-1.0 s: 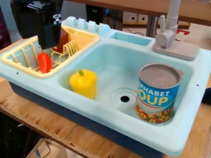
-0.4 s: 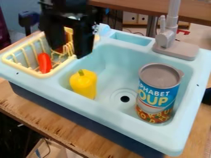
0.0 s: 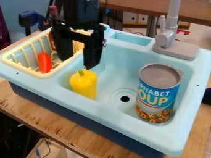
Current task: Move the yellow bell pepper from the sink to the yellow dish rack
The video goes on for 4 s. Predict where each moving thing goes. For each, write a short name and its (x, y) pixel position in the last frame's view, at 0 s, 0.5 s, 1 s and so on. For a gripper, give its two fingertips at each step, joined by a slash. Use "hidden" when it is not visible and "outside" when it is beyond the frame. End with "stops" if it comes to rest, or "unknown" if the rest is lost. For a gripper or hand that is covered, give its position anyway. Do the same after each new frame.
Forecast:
yellow bell pepper: (84, 85) (87, 85) (90, 86) (94, 81) (87, 52) (73, 27) (70, 28) (75, 35) (76, 42)
black robot gripper: (65, 59)/(91, 68) (74, 67)/(92, 73) (83, 74)/(94, 78) (87, 71)/(94, 73) (78, 39)/(84, 40) (62, 13)/(68, 14) (61, 16)/(67, 17) (67, 24)/(73, 25) (68, 31)/(75, 32)

